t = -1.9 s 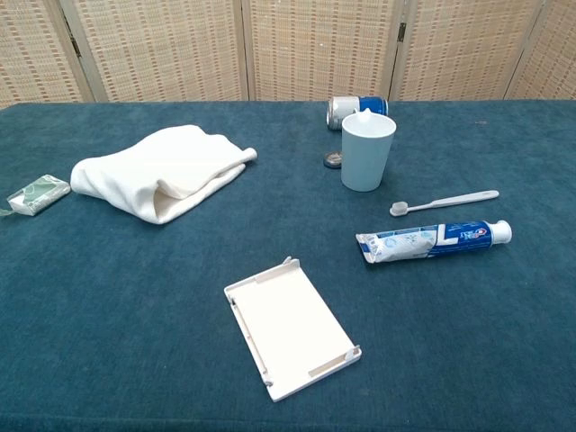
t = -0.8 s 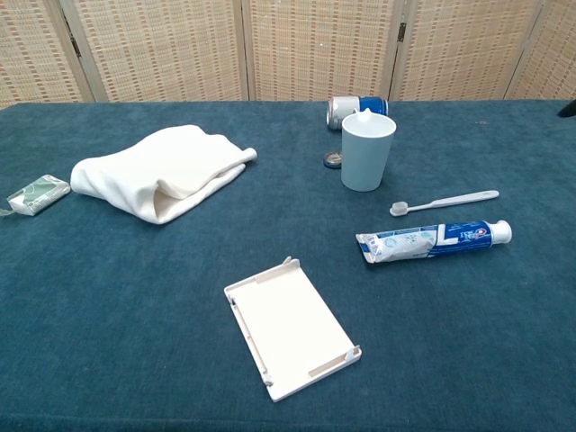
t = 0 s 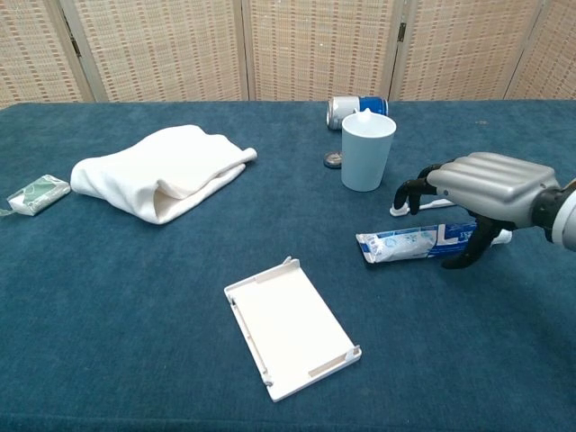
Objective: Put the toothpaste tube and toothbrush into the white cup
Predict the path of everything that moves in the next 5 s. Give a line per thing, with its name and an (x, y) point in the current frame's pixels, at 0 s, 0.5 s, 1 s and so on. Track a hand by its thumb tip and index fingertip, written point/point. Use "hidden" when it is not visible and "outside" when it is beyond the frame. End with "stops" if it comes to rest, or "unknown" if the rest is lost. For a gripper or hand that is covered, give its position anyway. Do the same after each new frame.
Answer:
blue and white toothpaste tube: (433, 241) (433, 241) (438, 242) (427, 184) (399, 81) (350, 44) (339, 58) (334, 78) (347, 94) (356, 106) (358, 117)
five-fingered robot hand: (445, 265)/(397, 206) (432, 266)/(396, 224) (430, 256)/(404, 226) (415, 189)/(398, 158) (386, 72)/(389, 47) (339, 35)/(349, 11) (330, 51)/(337, 28) (327, 67)/(334, 46) (340, 84)/(347, 62) (352, 98)/(362, 74) (357, 103)/(368, 73)

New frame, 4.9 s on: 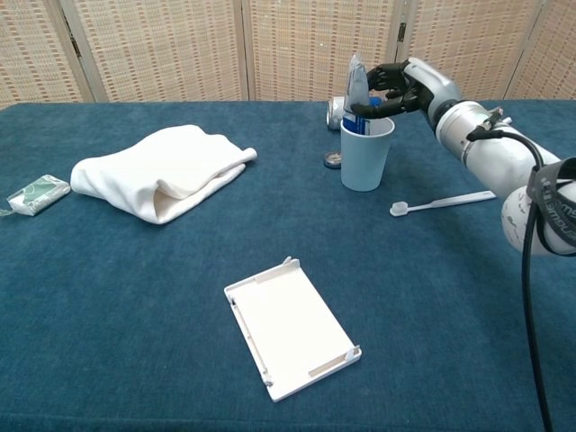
white toothbrush: (444, 203) (444, 203) (444, 203) (444, 203) (444, 203) (444, 203) (444, 203) (443, 202) (439, 191) (425, 122) (410, 51)
five-fingered robot hand: (354, 108)/(364, 82) (372, 85)/(386, 36) (439, 61)/(435, 29) (481, 127)/(457, 94) (479, 186)/(457, 166) (460, 203)/(446, 186) (448, 209)/(439, 196) (446, 207)/(438, 196) (441, 196)/(435, 185) (426, 131)/(425, 118) (409, 58)/(412, 48)

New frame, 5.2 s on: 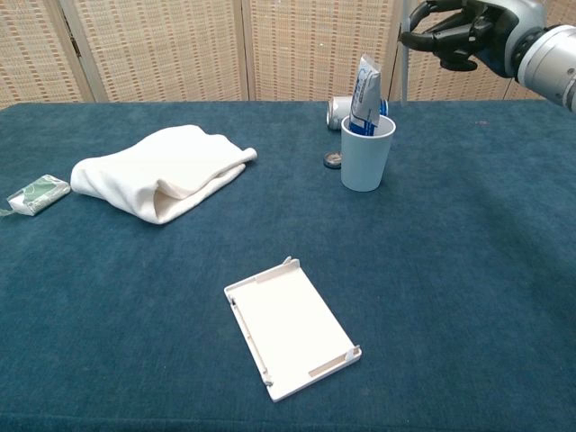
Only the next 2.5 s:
white toothbrush: (405, 34) (392, 52) (387, 68) (384, 116) stops
five-fingered robot hand: (403, 38)/(407, 30) (392, 53)/(400, 44) (384, 72)/(391, 64) (392, 83)/(392, 61) (431, 83)/(425, 50) outside

